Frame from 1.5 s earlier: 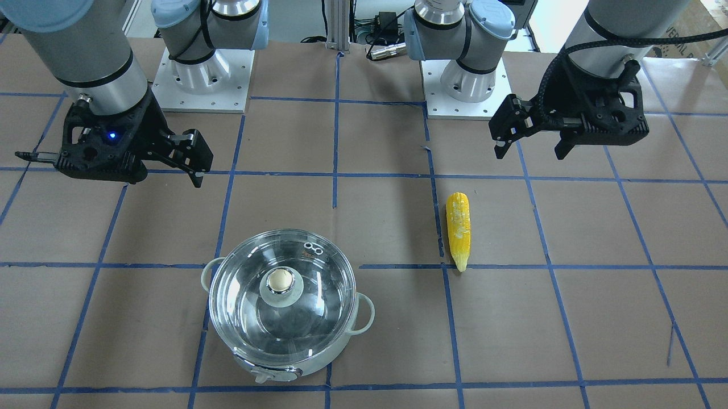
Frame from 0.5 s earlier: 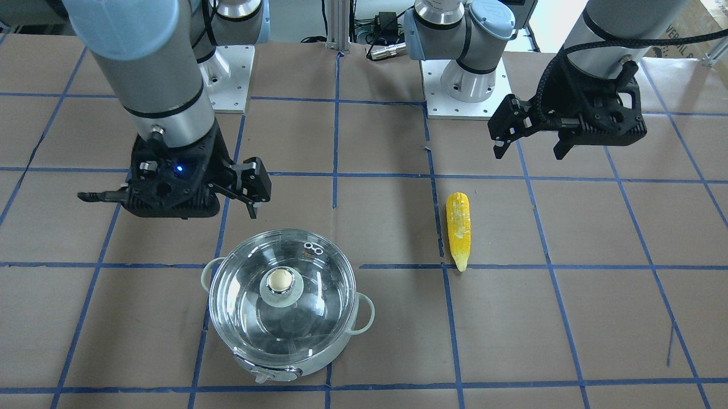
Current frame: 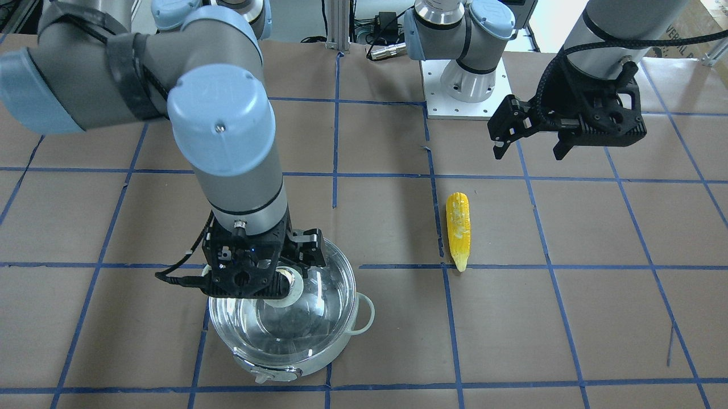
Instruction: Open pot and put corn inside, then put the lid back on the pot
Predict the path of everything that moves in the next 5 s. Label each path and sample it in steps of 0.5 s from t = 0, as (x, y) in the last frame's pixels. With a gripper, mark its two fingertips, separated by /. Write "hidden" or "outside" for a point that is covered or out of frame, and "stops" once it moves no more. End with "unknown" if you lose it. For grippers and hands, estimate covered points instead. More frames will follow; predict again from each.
glass pot lid with knob: (282, 295) (282, 295) (282, 295) (282, 295) (282, 295) (281, 294) (279, 293) (257, 276) (225, 253) (193, 229) (165, 204)
robot's left gripper: (553, 156)/(498, 155) (553, 156)/(498, 155) (553, 156)/(498, 155) (553, 156)/(498, 155) (553, 156)/(498, 155) (553, 156)/(498, 155) (553, 156)/(498, 155) (553, 155)/(498, 154) (530, 166)/(481, 163) (498, 196)/(456, 193) (482, 217)/(444, 214)
robot's right gripper: (305, 277)/(246, 276) (309, 296)/(252, 294) (306, 293)/(251, 291) (306, 290)/(252, 288) (307, 291)/(255, 289) (298, 292)/(264, 291) (293, 292)/(265, 291) (284, 283)/(254, 282) (240, 246)/(208, 244) (171, 201)/(136, 197) (161, 187)/(127, 183)

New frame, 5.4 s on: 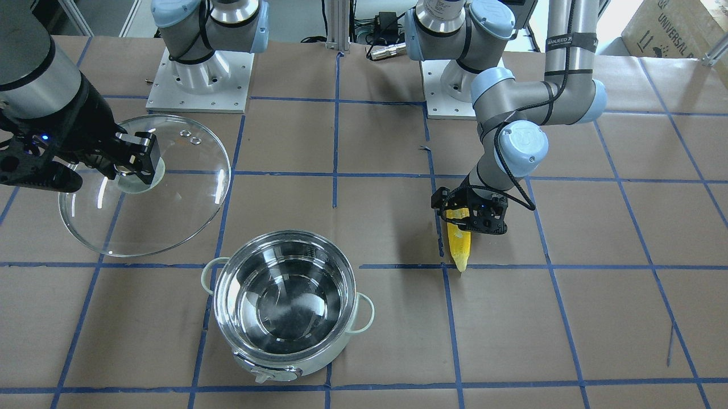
glass pot lid with knob: (144, 185) (146, 184) (147, 183) (148, 182) (148, 182) (147, 182) (145, 182) (143, 182) (143, 182) (158, 186) (178, 191)
yellow corn cob: (458, 231) (462, 234) (465, 236) (457, 239) (413, 242) (368, 254) (321, 286) (296, 306) (302, 308) stops
robot's left gripper: (476, 216)/(440, 212) (475, 226)/(442, 222) (467, 229)/(451, 227) (474, 234)/(457, 233) (437, 230)/(417, 229) (360, 241)/(345, 241) (303, 281)/(288, 282) (302, 293)/(287, 294) (315, 300)/(293, 302) (331, 290)/(279, 294) (395, 279)/(339, 280)

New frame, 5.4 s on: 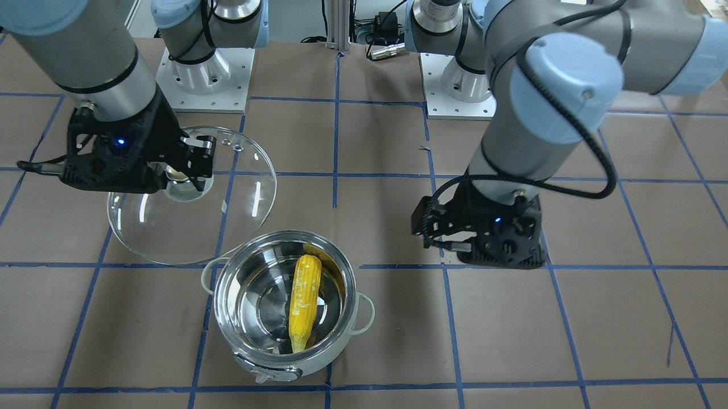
glass pot lid with knob: (192, 195) (245, 241) (270, 268) (278, 283) (280, 290) stops
robot's left gripper: (482, 248)/(425, 244) (525, 179)/(467, 174) (525, 176)/(467, 171) stops
robot's right gripper: (197, 184)/(165, 182) (259, 231)/(227, 231) (290, 271)/(259, 273) (295, 288)/(266, 291) stops

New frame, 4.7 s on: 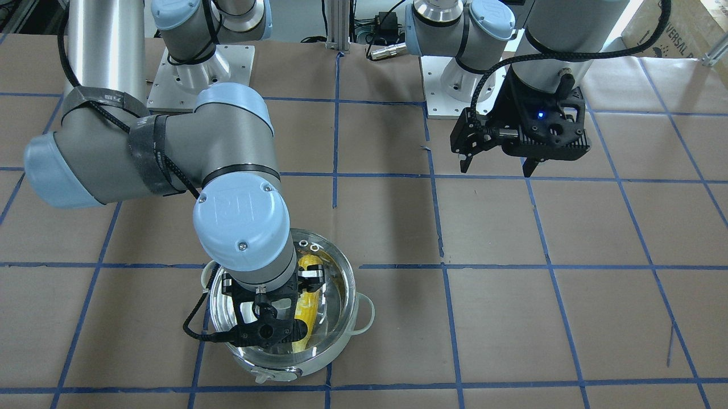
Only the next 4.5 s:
robot's right gripper: (295, 292)/(267, 295) (295, 291)/(267, 293) (295, 290)/(266, 292) (295, 289)/(266, 292) (294, 290)/(265, 293) (298, 292)/(255, 295) (289, 278)/(228, 282) (212, 225)/(143, 227) (185, 178)/(121, 176) (190, 171)/(127, 168)

